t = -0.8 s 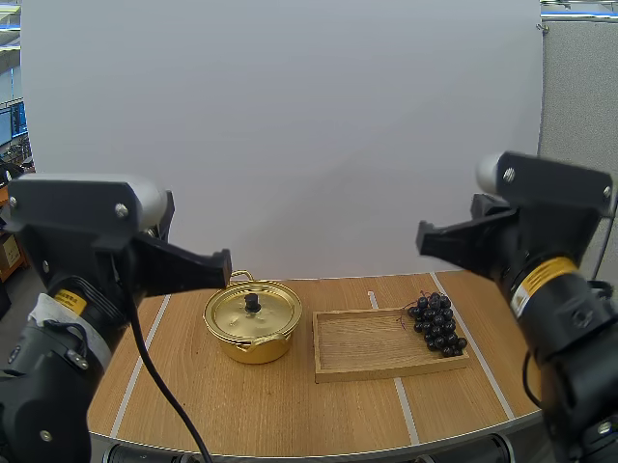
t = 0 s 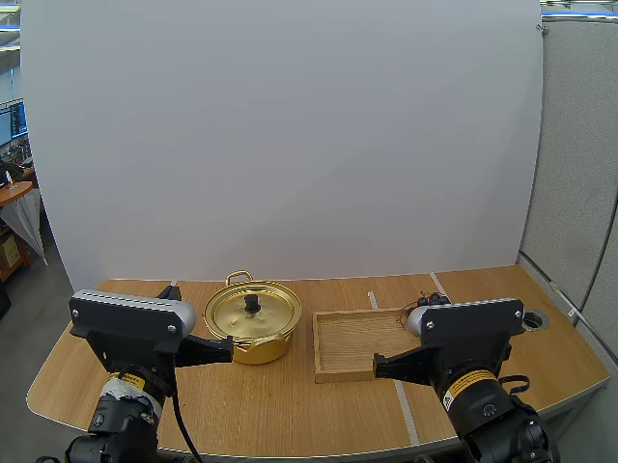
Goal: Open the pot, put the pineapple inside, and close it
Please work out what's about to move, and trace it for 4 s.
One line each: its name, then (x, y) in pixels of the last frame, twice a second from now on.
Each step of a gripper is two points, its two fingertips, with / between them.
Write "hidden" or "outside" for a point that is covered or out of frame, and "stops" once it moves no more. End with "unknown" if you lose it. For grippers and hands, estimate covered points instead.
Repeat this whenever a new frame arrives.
left gripper: (229, 350)/(173, 293) (235, 355)/(179, 297) (236, 369)/(181, 321) (238, 381)/(183, 341) (238, 381)/(184, 341) (238, 381)/(184, 341) (236, 380)/(182, 341) stops
right gripper: (378, 367)/(437, 332) (383, 363)/(449, 331) (383, 363)/(449, 331) (383, 363)/(449, 331) (383, 363)/(449, 331) (379, 353)/(430, 331) (379, 350)/(425, 330) stops

